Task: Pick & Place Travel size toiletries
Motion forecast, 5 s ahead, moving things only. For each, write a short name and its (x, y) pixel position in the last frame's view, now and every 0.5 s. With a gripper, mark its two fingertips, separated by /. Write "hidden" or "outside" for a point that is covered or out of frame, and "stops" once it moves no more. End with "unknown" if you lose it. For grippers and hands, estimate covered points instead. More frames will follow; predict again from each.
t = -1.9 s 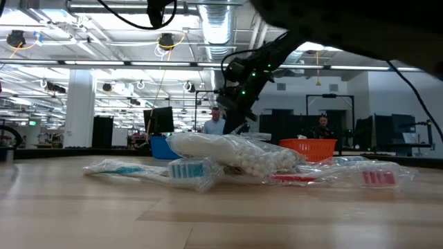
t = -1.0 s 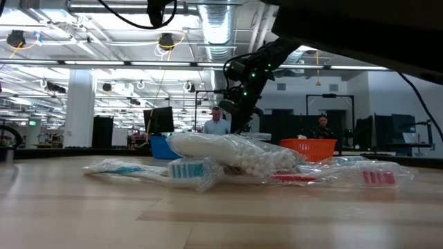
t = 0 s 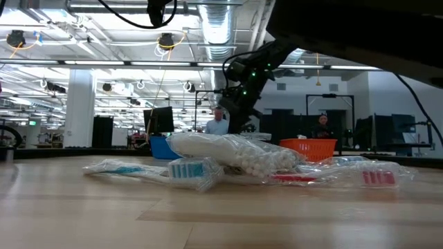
robot's left gripper: outside outside outside outside outside outside outside (237, 3)/outside (271, 35)/(275, 28) (274, 41)/(281, 34) (262, 73)/(267, 70)
robot's right gripper: (229, 133)/(229, 133) (231, 141)/(231, 141) (222, 134)/(222, 134) (217, 104)/(217, 104) (247, 54)/(247, 54) (306, 29)/(306, 29) (324, 18)/(324, 18) (319, 26)/(319, 26) (335, 60)/(335, 60) (348, 95)/(348, 95) (338, 90)/(338, 90)

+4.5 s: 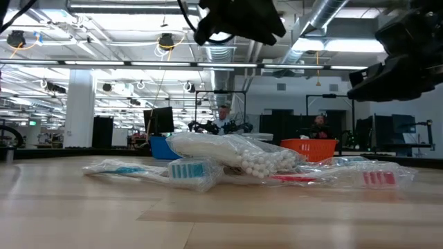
bag of cotton swabs: (260, 157) (260, 157) (260, 157) (260, 157) (259, 156) (237, 157) (223, 158) (220, 163) (216, 158) stops
white plastic-wrapped packet: (206, 148) (206, 148) (206, 148) (206, 148) (206, 147) (188, 146) (176, 146) (188, 143) (182, 149) (182, 149) (187, 150)
wrapped blue toothbrush: (155, 173) (155, 173) (155, 173) (155, 173) (154, 173) (144, 173) (137, 174) stops
wrapped red toothbrush: (320, 177) (320, 177) (320, 177) (320, 177) (320, 177) (302, 177) (291, 176) (288, 175) (282, 174) stops
wrapped blue toothbrush: (318, 165) (318, 165) (318, 165) (318, 165) (316, 165) (288, 165) (270, 165) (266, 165) (260, 165) stops
robot's left gripper: (274, 41)/(281, 34) (262, 73)/(267, 70) (291, 95)/(301, 89) (273, 127)/(282, 124) (256, 152)/(265, 150) (211, 135)/(218, 136) (239, 119)/(247, 115) (220, 162)/(228, 162) (194, 146)/(201, 148) (195, 99)/(202, 96) (150, 139)/(157, 139)
robot's right gripper: (348, 95)/(348, 95) (338, 90)/(338, 90) (340, 96)/(340, 96) (341, 96)/(341, 96) (334, 96)/(334, 96) (332, 100)/(332, 100) (329, 117)/(329, 117) (330, 116)/(330, 116) (331, 118)/(331, 118) (330, 116)/(330, 116) (329, 115)/(329, 115)

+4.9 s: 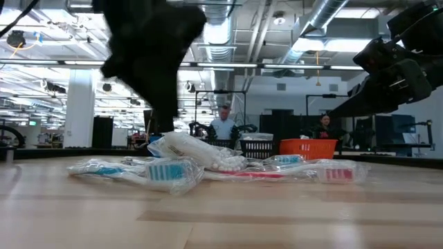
bag of cotton swabs: (216, 158) (211, 156) (205, 153) (204, 153) (204, 153) (205, 153) (213, 153) (232, 152) (233, 155) stops
white plastic-wrapped packet: (182, 149) (209, 155) (236, 160) (242, 161) stops
wrapped red toothbrush: (282, 174) (288, 174) (294, 175) stops
wrapped blue toothbrush: (260, 165) (260, 165) (260, 165) (260, 165) (260, 165) (260, 165) (269, 165) (294, 165) (296, 165) stops
robot's left gripper: (167, 121)/(174, 119) (210, 145)/(213, 143) (195, 138)/(195, 138) (187, 86)/(187, 86) (167, 96)/(167, 96) (187, 108)/(189, 105) (179, 162)/(182, 164) (206, 145)/(211, 145) (206, 136)/(213, 136) (177, 149)/(181, 152) (180, 143)/(185, 149)
robot's right gripper: (329, 115)/(329, 115) (328, 112)/(328, 112) (333, 122)/(333, 122) (341, 102)/(341, 102) (356, 84)/(356, 84) (360, 73)/(360, 73) (360, 74)/(360, 74) (360, 75)/(360, 75) (358, 71)/(358, 71) (347, 69)/(347, 69) (345, 75)/(345, 75)

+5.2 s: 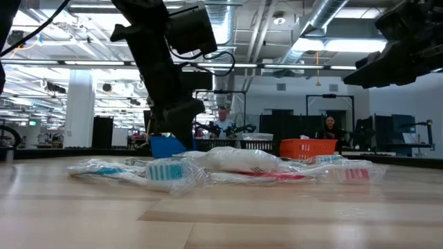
small toothpaste tube: (145, 163) (145, 163) (145, 163) (145, 163) (145, 163) (146, 163) (148, 162) (157, 156) (170, 128) (182, 101) (189, 101)
robot's left gripper: (185, 141)/(190, 147) (200, 109)/(206, 110) (180, 90)/(183, 81) (163, 116)/(168, 112) (169, 129)/(168, 131) (163, 156)/(159, 159) (165, 168)/(163, 168) (171, 165)/(172, 164) (183, 114)/(183, 114) (187, 91)/(187, 91) (191, 83)/(191, 83)
robot's right gripper: (345, 80)/(345, 80) (343, 83)/(343, 83) (343, 84)/(343, 84) (338, 77)/(338, 77) (302, 70)/(302, 70) (284, 89)/(284, 89) (284, 94)/(284, 94) (286, 100)/(286, 100) (287, 106)/(287, 106) (286, 102)/(286, 102) (287, 102)/(287, 102)

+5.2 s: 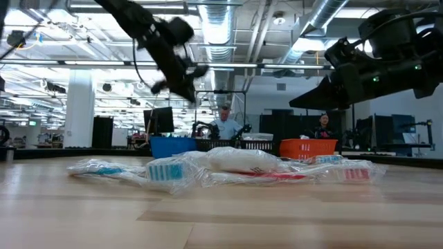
small toothpaste tube: (192, 104) (184, 130) (179, 133) hidden hidden hidden hidden hidden hidden hidden hidden
robot's left gripper: (195, 105)/(195, 105) (185, 127)/(185, 127) (182, 130)/(182, 130) (182, 129)/(188, 130) (209, 119)/(209, 119) (224, 116)/(224, 116) (235, 111)/(235, 111) (208, 112)/(208, 112) (202, 68)/(202, 68) (221, 70)/(221, 70) (178, 78)/(178, 78)
robot's right gripper: (289, 105)/(289, 105) (292, 111)/(292, 111) (293, 113)/(293, 113) (292, 113)/(292, 113) (284, 88)/(284, 88) (278, 86)/(278, 86) (280, 103)/(280, 103) (305, 105)/(305, 105) (356, 107)/(356, 107) outside outside

